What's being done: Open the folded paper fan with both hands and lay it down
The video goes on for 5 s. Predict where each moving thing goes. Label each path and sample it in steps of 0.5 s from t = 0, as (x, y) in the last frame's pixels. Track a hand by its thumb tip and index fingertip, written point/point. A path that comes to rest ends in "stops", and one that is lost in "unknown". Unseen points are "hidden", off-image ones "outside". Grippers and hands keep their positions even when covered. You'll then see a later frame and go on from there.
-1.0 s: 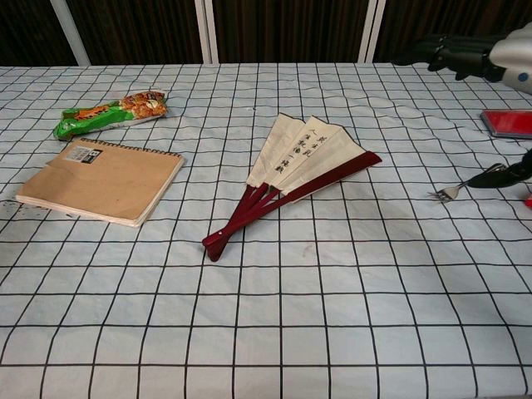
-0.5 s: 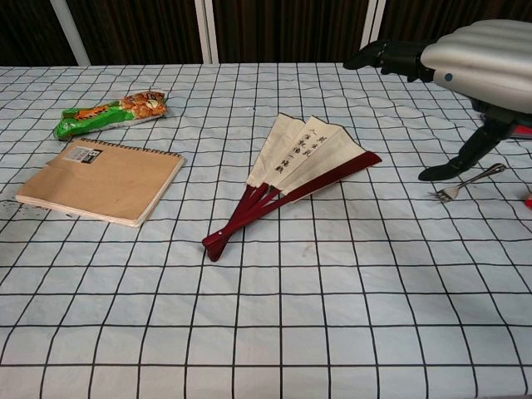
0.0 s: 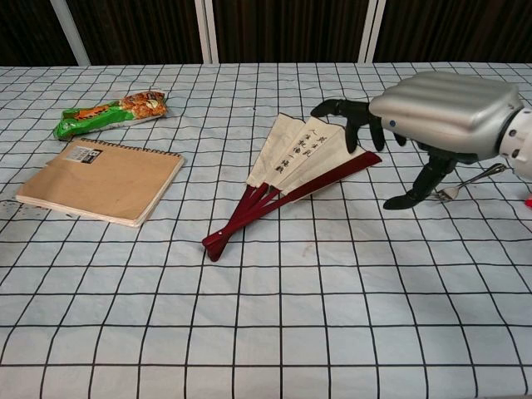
paper folding fan with red ribs: (298, 169) (298, 169) (298, 169) (298, 171) (298, 181) (295, 173) (293, 129) (281, 76) (254, 29) (232, 22) (229, 21)
left robot hand: outside outside outside outside outside outside outside outside (21, 78)/(17, 0) (136, 74)/(138, 3) (189, 78)/(188, 26)
right robot hand: (384, 206)/(312, 114) (347, 238)/(305, 187) (324, 240)/(286, 194) (315, 239)/(284, 201) (309, 237)/(293, 213) (305, 207)/(300, 194) (304, 144)/(303, 136) (295, 44)/(296, 35) outside outside outside

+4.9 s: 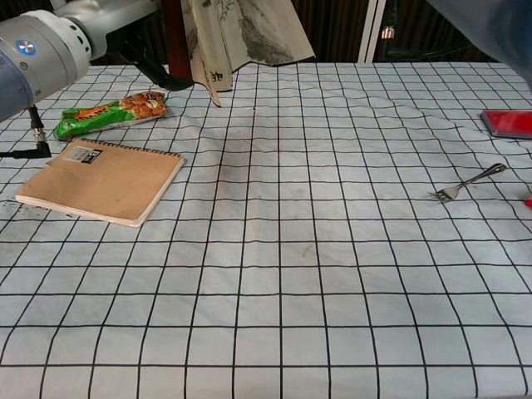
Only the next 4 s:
paper folding fan with red ribs: (230, 21) (226, 20) (277, 28) (310, 36) (326, 51) (290, 103) (246, 147) (239, 170) (239, 175)
left robot hand: (192, 82)/(190, 21) (177, 62)/(182, 47) (104, 14)/(113, 8) (116, 14)/(124, 3) (139, 52)/(148, 37) (134, 89)/(149, 71) (106, 131)/(131, 86) (25, 176)/(66, 90) outside
right robot hand: outside outside outside outside (445, 18)/(447, 7) (461, 81)/(442, 19) (485, 129)/(450, 26) (507, 141)/(473, 30) outside

